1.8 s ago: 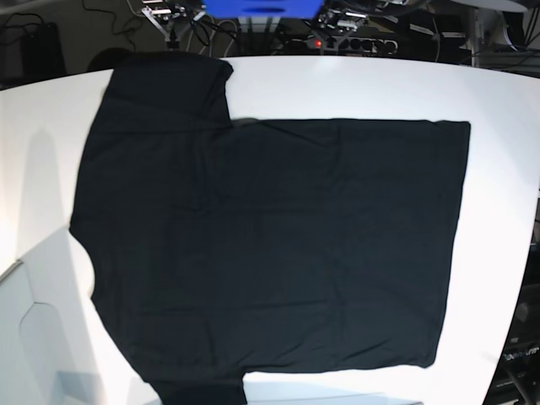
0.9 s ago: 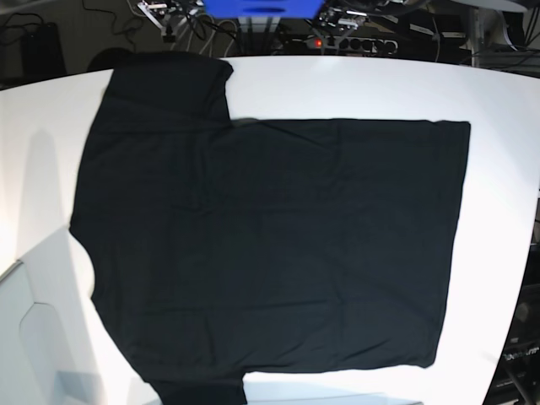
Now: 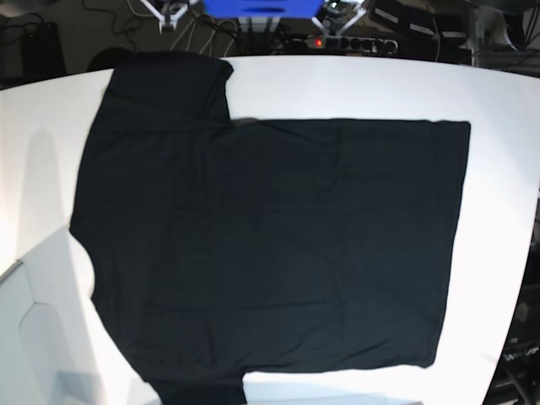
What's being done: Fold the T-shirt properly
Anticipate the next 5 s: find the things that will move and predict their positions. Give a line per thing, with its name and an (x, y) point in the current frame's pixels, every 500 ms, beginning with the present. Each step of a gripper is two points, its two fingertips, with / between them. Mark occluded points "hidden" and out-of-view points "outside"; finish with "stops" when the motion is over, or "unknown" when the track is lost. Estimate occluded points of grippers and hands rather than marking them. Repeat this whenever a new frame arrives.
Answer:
robot's left gripper: (326, 20)/(326, 20) (356, 14)/(356, 14) (363, 16)/(363, 16) (388, 62)/(388, 62) (460, 108)/(439, 111) (488, 115)/(469, 123) (488, 123)/(471, 133) (473, 127)/(455, 135) (468, 128)/(461, 131) (465, 128)/(464, 128) (465, 127)/(464, 128)
robot's right gripper: (180, 10)/(179, 10) outside outside (129, 52)/(127, 52) (116, 85)/(98, 87) (113, 96)/(93, 97) (113, 96)/(93, 96) (113, 96)/(93, 97) (113, 96)/(93, 97) (117, 97)/(95, 97) (123, 89)/(101, 89)

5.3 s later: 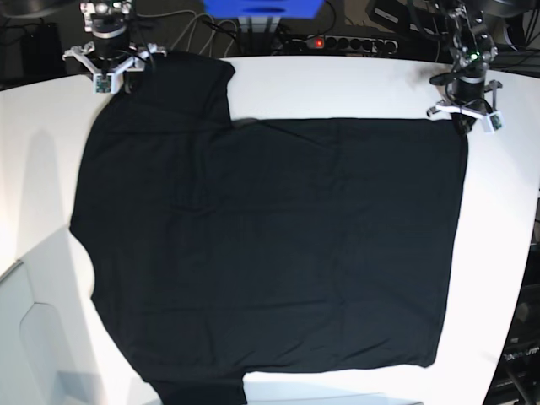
black T-shirt: (257, 230) (258, 230) (266, 224) (272, 228) (276, 247) (281, 265) (282, 274) stops
robot's left gripper: (465, 127)/(464, 128) (465, 125)/(464, 126) (467, 120)/(466, 120) (490, 126)/(490, 127) (496, 150)/(495, 150) (499, 195)/(498, 196) (501, 233)/(500, 233) (490, 227)/(489, 228) (486, 244)/(486, 244) (489, 238)/(488, 238) (494, 236)/(480, 248)
robot's right gripper: (136, 90)/(115, 90) (127, 89)/(126, 89) (116, 100)/(115, 100) (116, 119)/(114, 119) (108, 181)/(107, 181) (125, 263)/(124, 263) (130, 287)/(129, 287) (134, 299)/(133, 299) (135, 302)/(134, 302) (130, 300)/(129, 300) (138, 299)/(122, 298)

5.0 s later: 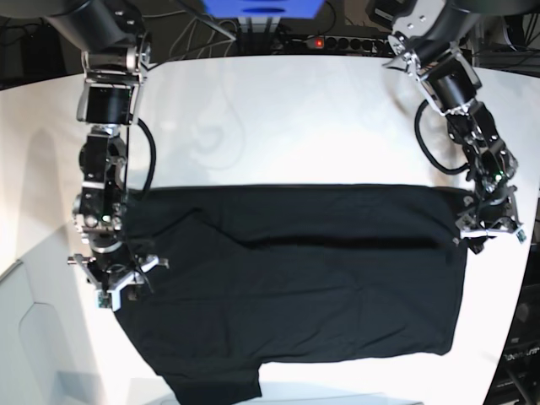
black T-shirt: (282, 278) (282, 278) (282, 278) (282, 278) (282, 278) (282, 278) (282, 278) (281, 277) (278, 275) (268, 263) (256, 246)
robot's left gripper: (494, 236)/(480, 248) (503, 199)/(491, 212) (491, 191)/(479, 204) (492, 199)/(480, 211) (482, 195)/(469, 206) (483, 190)/(470, 202) (475, 195)/(474, 196) (476, 195)/(475, 196) (476, 195)/(475, 196) (469, 183)/(468, 184) (471, 165)/(470, 166)
robot's right gripper: (138, 299)/(122, 298) (130, 289)/(108, 288) (122, 270)/(98, 269) (110, 259)/(87, 258) (104, 251)/(81, 250) (100, 244)/(78, 242) (102, 231)/(80, 229) (107, 212)/(87, 210) (99, 209)/(97, 208) (74, 188)/(72, 188) (62, 170)/(60, 169)

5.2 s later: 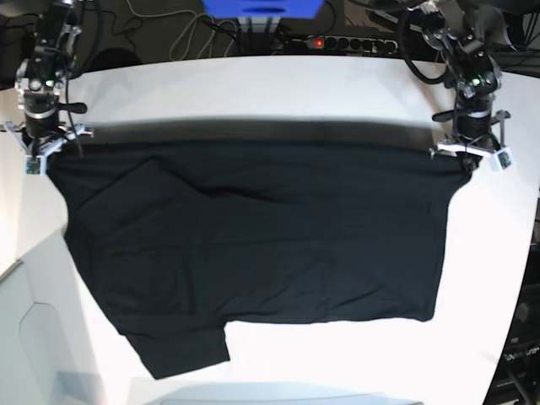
black T-shirt: (251, 239) (251, 247) (250, 255) (253, 231) (251, 211) (250, 191) (248, 185) (246, 179) stops
robot's left gripper: (475, 169)/(473, 169) (481, 206)/(480, 207) (481, 209)/(480, 210) (479, 161)/(478, 162) (462, 118)/(461, 119) (457, 90)/(456, 91) (457, 85)/(455, 86) (462, 74)/(446, 82) (496, 91)/(471, 106) (510, 149)/(486, 168) (509, 198)/(487, 216)
robot's right gripper: (50, 170)/(48, 170) (45, 235)/(43, 235) (49, 229)/(46, 229) (63, 163)/(61, 163) (69, 118)/(67, 118) (69, 111)/(67, 111) (62, 100)/(60, 100) (68, 102)/(53, 103) (50, 144)/(29, 141) (89, 241)/(67, 240) (105, 284)/(86, 280)

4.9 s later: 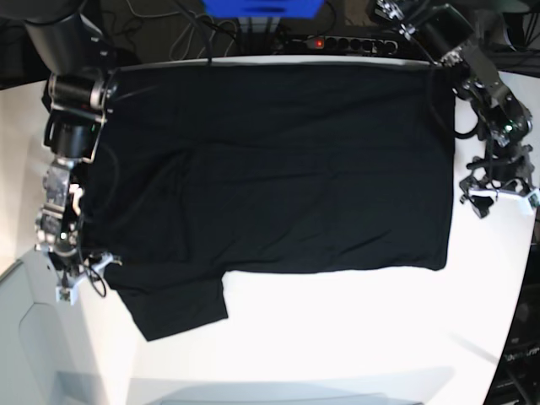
black T-shirt: (245, 177) (245, 177) (245, 177) (245, 177) (245, 177) (245, 177) (245, 177) (245, 173) (246, 163) (247, 151) (247, 138)
robot's left gripper: (508, 193)/(485, 211) (502, 210)/(480, 227) (477, 225)/(455, 238) (472, 257)/(449, 268) (451, 263)/(427, 271) (439, 266)/(437, 266) (438, 266)/(437, 266) (430, 267)/(429, 268) (451, 252)/(450, 252) (470, 219)/(469, 220) (467, 179)/(465, 179)
robot's right gripper: (101, 278)/(82, 275) (106, 277)/(88, 273) (113, 273)/(99, 271) (111, 271)/(109, 271) (113, 271)/(111, 270) (113, 271)/(111, 270) (115, 275)/(113, 275) (91, 276)/(88, 275) (85, 266)/(83, 266) (73, 239)/(71, 239) (71, 203)/(69, 203)

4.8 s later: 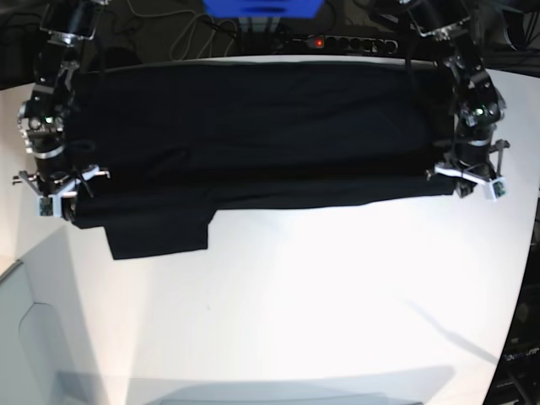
black T-shirt: (247, 142) (247, 132) (247, 127) (247, 126) (247, 124) (247, 122) (247, 122) (247, 123) (247, 123) (247, 123) (251, 120)
robot's left gripper: (469, 192)/(468, 193) (477, 167)/(476, 167) (473, 150)/(472, 150) (472, 142)/(471, 143) (468, 132)/(467, 133) (471, 129)/(461, 135) (475, 124)/(452, 138) stops
robot's right gripper: (75, 222)/(72, 222) (70, 186)/(68, 186) (78, 167)/(76, 168) (79, 159)/(77, 160) (79, 157)/(76, 157) (72, 162)/(52, 164) (102, 221)/(81, 225) (123, 218)/(103, 221) (118, 224)/(116, 224) (112, 224)/(110, 224) (88, 167)/(87, 168)

